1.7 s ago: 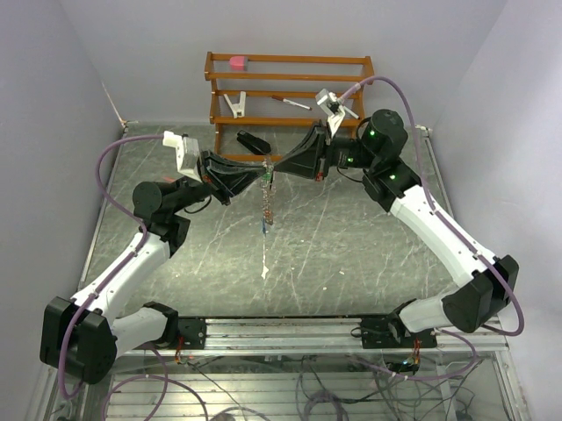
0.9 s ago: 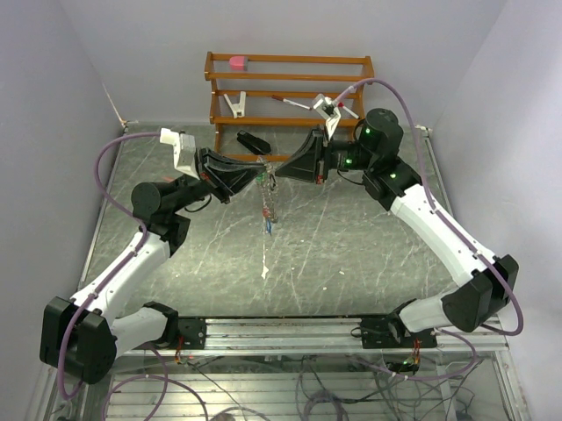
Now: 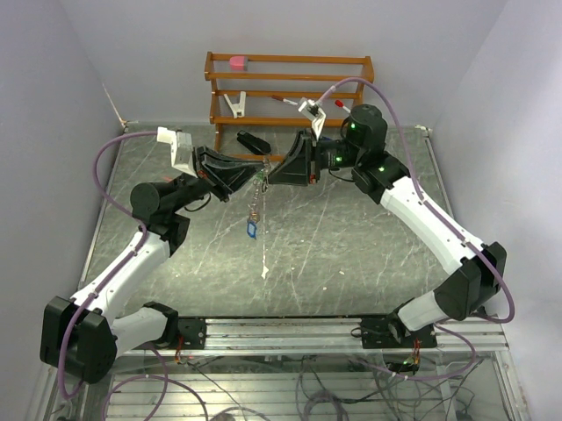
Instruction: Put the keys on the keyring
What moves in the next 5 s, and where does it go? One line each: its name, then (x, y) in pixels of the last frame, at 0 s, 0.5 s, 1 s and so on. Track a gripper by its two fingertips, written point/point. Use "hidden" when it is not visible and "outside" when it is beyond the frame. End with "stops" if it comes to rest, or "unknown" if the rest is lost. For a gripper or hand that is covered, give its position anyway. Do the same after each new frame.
large metal keyring with tagged keys: (259, 189) (262, 192) (263, 193) (265, 194) (263, 195) (261, 195) (265, 194) (277, 191) (297, 185) (292, 171) (284, 173)
robot's left gripper: (262, 162)/(262, 162) (260, 162)/(260, 162) (261, 163)/(261, 163) (262, 163)/(262, 163) (262, 164)/(262, 164) (262, 164)/(262, 164) (261, 160)/(263, 164) (252, 127)/(262, 141) (263, 152)/(273, 167) (273, 167)/(282, 182) (268, 166)/(278, 182)
robot's right gripper: (268, 180)/(268, 177) (284, 171)/(285, 162) (282, 164)/(281, 156) (270, 169)/(270, 162) (267, 170)/(267, 164) (266, 170)/(266, 168) (268, 176)/(268, 175) (282, 152)/(283, 152) (299, 159)/(300, 160) (292, 153)/(293, 154) (281, 158)/(281, 159)

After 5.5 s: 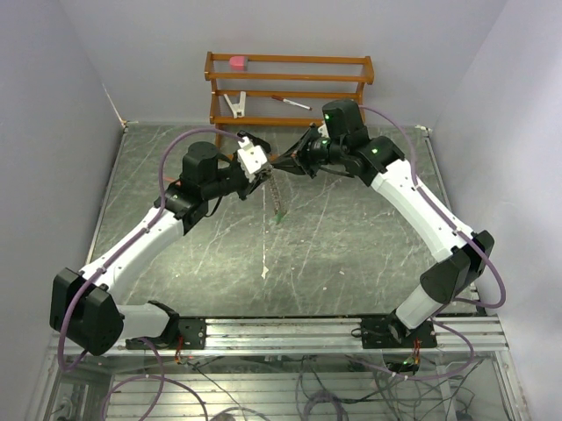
large metal keyring with tagged keys: (276, 187) (279, 182) (282, 180) (286, 179) (280, 177) (276, 179) (280, 185) (271, 181) (271, 182) (267, 186) (272, 186)
robot's left gripper: (267, 172)/(269, 175) (260, 163)/(267, 178) (269, 147)/(275, 164) (275, 156)/(278, 173) (276, 162)/(277, 166) (275, 164)/(275, 164) (272, 172)/(272, 172) (268, 167)/(268, 167) (267, 166)/(269, 175) (265, 160)/(267, 168) (261, 170)/(263, 183)
robot's right gripper: (273, 163)/(273, 164) (285, 162)/(286, 163) (284, 159)/(285, 160) (284, 159)/(284, 160) (282, 157)/(283, 159) (281, 158)/(281, 160) (277, 163)/(277, 164) (272, 162)/(273, 163) (272, 159)/(272, 160) (273, 165)/(273, 166) (273, 166)/(273, 167)

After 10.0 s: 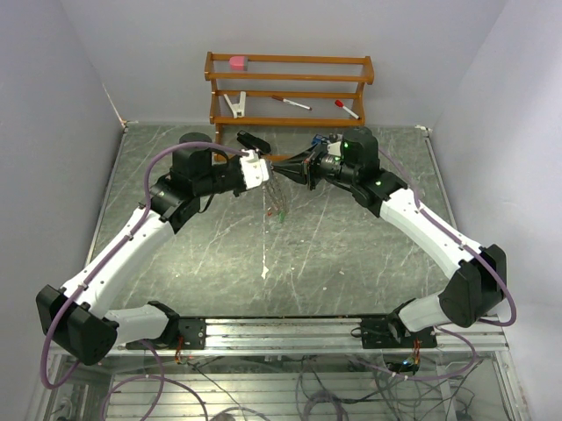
large metal keyring with tagged keys: (275, 187) (273, 193) (271, 199) (267, 205) (267, 213) (260, 212) (265, 220) (271, 220) (273, 218) (273, 215) (278, 205)
robot's left gripper: (269, 169)/(269, 169) (270, 176)/(270, 176) (273, 185)/(273, 185) (269, 185)/(269, 185) (270, 195)/(270, 195) (265, 193)/(265, 193) (267, 199)/(267, 199) (267, 201)/(267, 201) (268, 200)/(268, 200) (271, 196)/(270, 200) (269, 155)/(270, 182)
robot's right gripper: (272, 166)/(272, 167) (285, 153)/(287, 164) (317, 151)/(331, 145) (300, 187)/(305, 172) (279, 187)/(280, 182) (270, 198)/(273, 190) (267, 197)/(269, 190) (268, 202)/(270, 195) (269, 202)/(269, 201) (273, 200)/(273, 199) (284, 183)/(285, 182)

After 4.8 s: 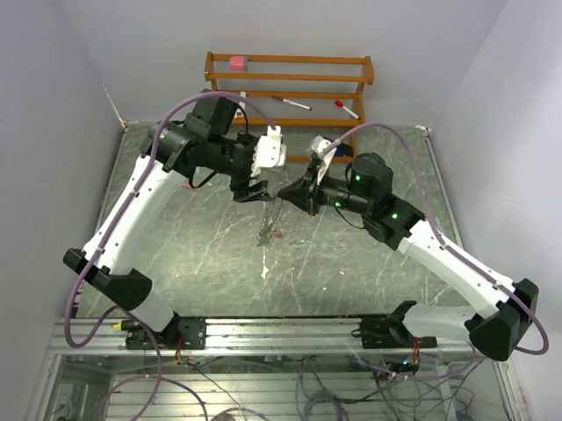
large metal keyring with tagged keys: (273, 212) (284, 198) (290, 195) (291, 196) (287, 200) stops
robot's left gripper: (274, 171)/(271, 199) (278, 141)/(280, 165) (276, 123)/(279, 143) (287, 153)/(282, 176) (298, 172)/(290, 195) (296, 183)/(290, 198) (295, 184)/(288, 201) (291, 191)/(290, 195) (283, 186)/(283, 186) stops
robot's right gripper: (278, 193)/(279, 192) (293, 174)/(294, 173) (301, 166)/(302, 164) (303, 166)/(304, 164) (295, 170)/(295, 168) (295, 169)/(295, 168) (291, 173)/(292, 172) stops

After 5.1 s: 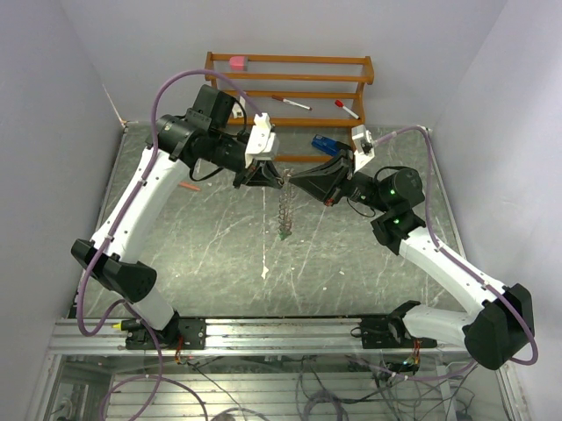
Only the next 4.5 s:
large metal keyring with tagged keys: (285, 203) (282, 204) (278, 202) (278, 202) (278, 202) (278, 201) (280, 201) (279, 200) (264, 205) (254, 194)
robot's left gripper: (283, 186)/(283, 186) (282, 183)/(282, 183) (283, 179)/(283, 179) (283, 184)/(283, 184) (282, 180)/(282, 180) (282, 177)/(282, 177) (282, 175)/(282, 175) (282, 175)/(282, 175) (263, 184)/(263, 184) (249, 180)/(249, 180)
robot's right gripper: (290, 177)/(291, 176) (290, 179)/(290, 178) (290, 177)/(290, 176) (290, 174)/(291, 173) (289, 175)/(289, 174) (284, 176)/(284, 175) (284, 176)/(285, 175) (288, 175)/(289, 174) (304, 178)/(320, 164) (304, 192)/(323, 184)

